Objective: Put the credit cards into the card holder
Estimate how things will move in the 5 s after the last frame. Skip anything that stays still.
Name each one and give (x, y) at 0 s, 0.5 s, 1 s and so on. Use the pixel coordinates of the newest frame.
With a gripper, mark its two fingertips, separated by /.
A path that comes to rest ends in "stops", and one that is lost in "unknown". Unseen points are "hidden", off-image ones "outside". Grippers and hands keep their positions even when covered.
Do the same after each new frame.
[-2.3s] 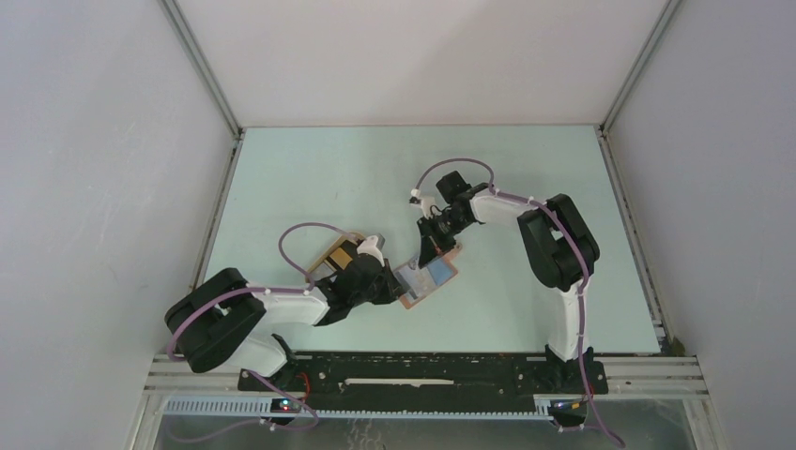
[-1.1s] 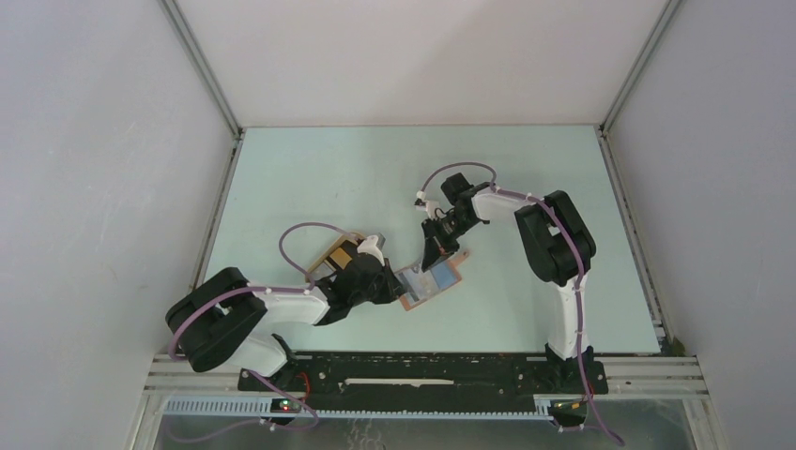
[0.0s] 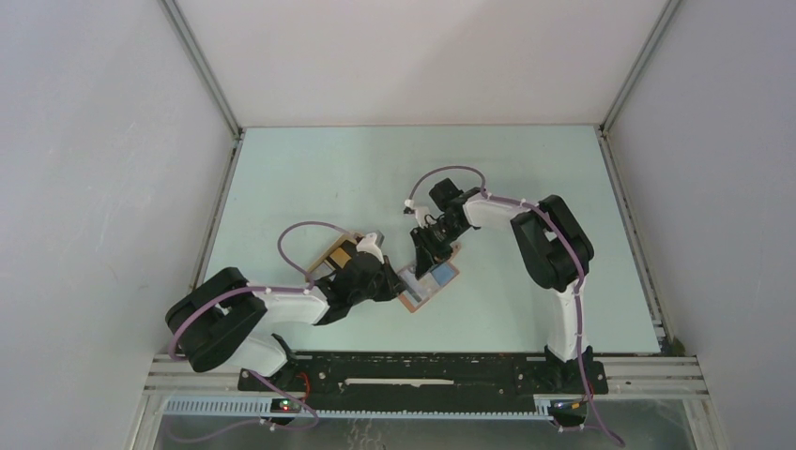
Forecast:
robot's left gripper: (406, 284)/(406, 284) (404, 284)/(405, 284) (401, 288)/(401, 288) (401, 288)/(401, 288) (401, 288)/(401, 288) (401, 288)/(401, 288) (401, 288)/(401, 288) (401, 288)/(401, 288) (402, 287)/(402, 287) (399, 285)/(400, 285) (392, 292)/(392, 292)

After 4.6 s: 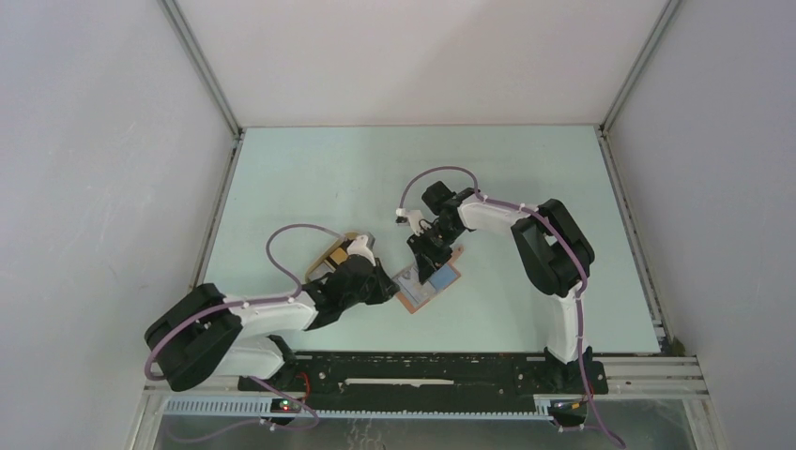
robot's left gripper: (397, 286)/(397, 286) (394, 292)/(394, 292) (395, 292)/(395, 292) (396, 286)/(396, 286) (390, 276)/(394, 276) (368, 269)/(384, 271) (340, 255)/(371, 257) (322, 239)/(358, 241) (313, 240)/(348, 243) (328, 240)/(351, 241) (320, 240)/(339, 236)
robot's right gripper: (421, 282)/(424, 279) (421, 283)/(423, 280) (420, 289)/(422, 287) (422, 285)/(427, 279) (426, 275)/(430, 268) (444, 249)/(447, 239) (439, 239)/(442, 220) (434, 253)/(435, 239) (435, 253)/(436, 240) (437, 251)/(439, 239) (419, 245)/(422, 237)

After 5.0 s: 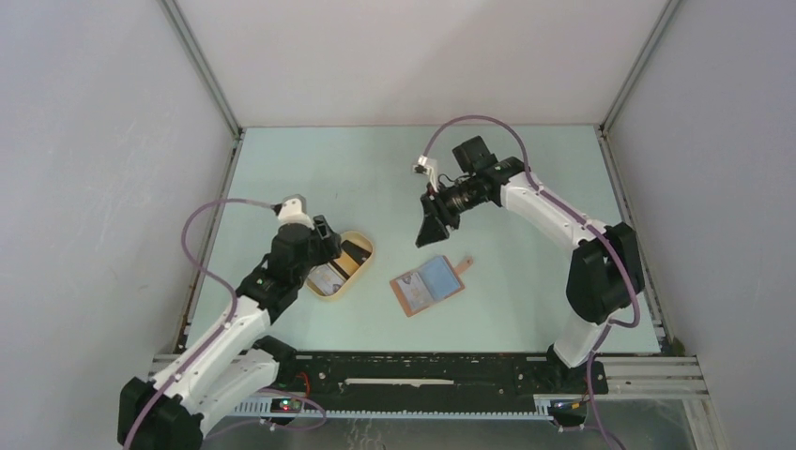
robot's left gripper: (319, 241)/(337, 236) (300, 253)/(316, 243) (302, 253)/(317, 242) (304, 264)/(316, 254) (307, 266)/(319, 256) stops
robot's right gripper: (417, 244)/(420, 235) (367, 225)/(371, 215) (340, 240)/(347, 232) (338, 263)/(347, 255) (340, 265)/(349, 257) stops

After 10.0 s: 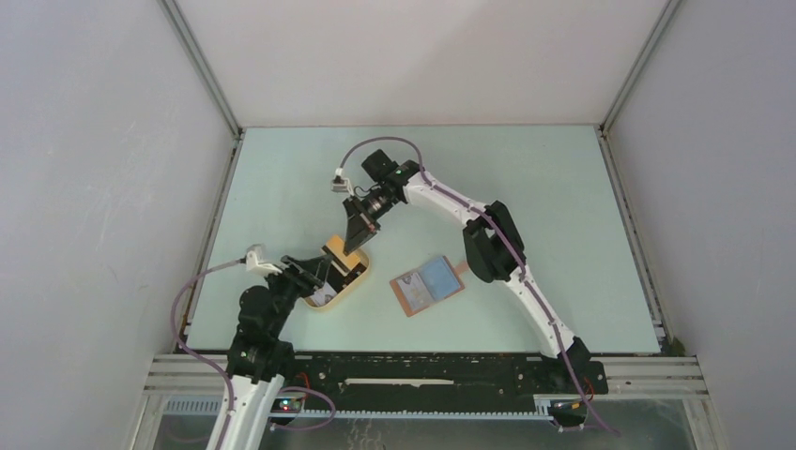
gold credit card with black stripe: (341, 255) (403, 258) (437, 288) (444, 298) (436, 285) (435, 293) (435, 293) (435, 293) (429, 285) (422, 281) (419, 287)
robot's left gripper: (317, 261)/(329, 255) (337, 246)/(343, 258) (396, 290)/(397, 327) (423, 291)/(435, 327) (418, 273)/(425, 287) (421, 289)/(423, 295) (424, 296)/(425, 297) (424, 293)/(425, 295) (421, 282)/(421, 282) (413, 277)/(413, 277) (410, 283)/(410, 283)
robot's right gripper: (347, 251)/(347, 251) (408, 250)/(408, 250) (454, 287)/(454, 287) (454, 295)/(454, 295) (440, 290)/(440, 290) (439, 292)/(439, 292) (439, 292)/(439, 292) (439, 292)/(439, 292) (445, 293)/(439, 278) (449, 259)/(449, 258) (441, 277)/(441, 277)

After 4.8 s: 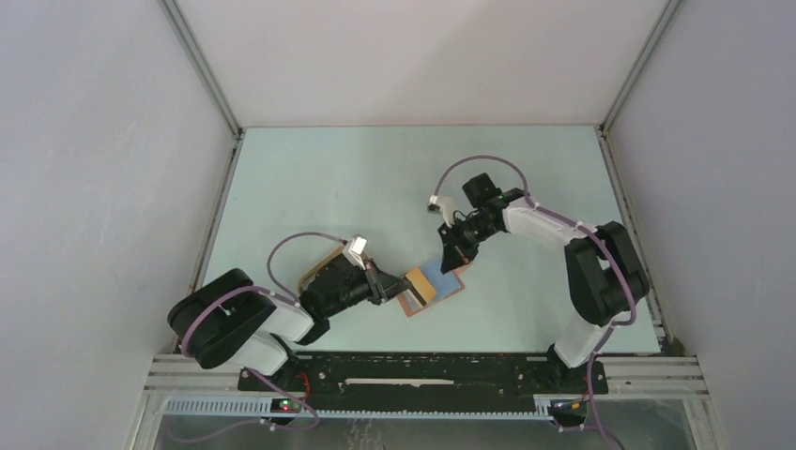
gold credit card with black stripe: (419, 287) (419, 287) (420, 287) (418, 288) (419, 285) (424, 286) (429, 287) (429, 287) (432, 290) stops
robot's left gripper: (411, 282)/(411, 282) (411, 281)/(411, 281) (410, 283)/(410, 283) (407, 283)/(407, 283) (410, 281)/(410, 281) (415, 282)/(415, 282) (419, 283)/(419, 283) (420, 283)/(420, 283) (421, 286)/(421, 286) stops

